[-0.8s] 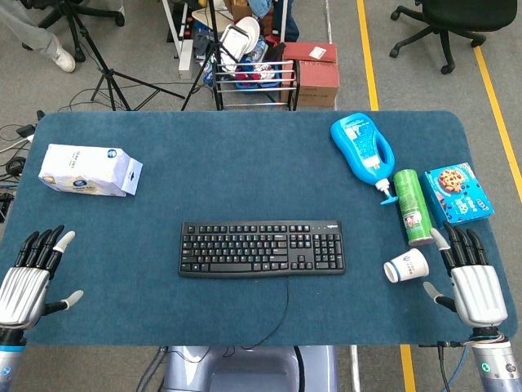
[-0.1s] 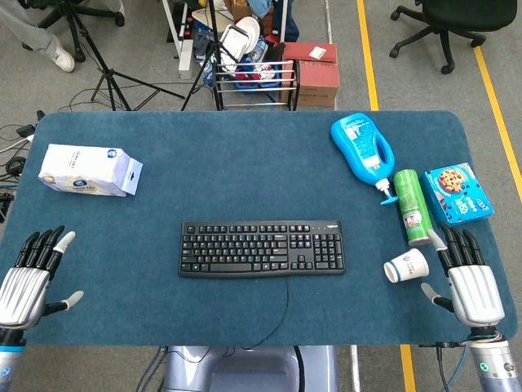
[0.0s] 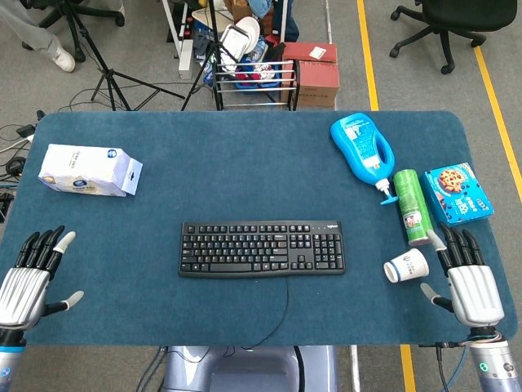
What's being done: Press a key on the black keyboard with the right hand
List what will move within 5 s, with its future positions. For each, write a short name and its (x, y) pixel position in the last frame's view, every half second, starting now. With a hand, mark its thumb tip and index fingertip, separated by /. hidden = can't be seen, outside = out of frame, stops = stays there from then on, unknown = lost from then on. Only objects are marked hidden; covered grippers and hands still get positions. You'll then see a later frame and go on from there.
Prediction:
left robot hand: (82, 292)/(73, 233) (82, 293)/(73, 234) (82, 293)/(73, 234) (82, 294)/(73, 234) (84, 295)/(75, 236) (86, 296)/(78, 237) (87, 296)/(81, 237) stops
right robot hand: (422, 284)/(428, 231) (420, 285)/(427, 231) (389, 278)/(382, 234) (358, 277)/(338, 241) (333, 293)/(309, 262) (318, 298)/(295, 269) (314, 295)/(292, 267) (312, 292)/(292, 265) (310, 291)/(291, 266) (310, 292)/(291, 266) (319, 283)/(300, 254)

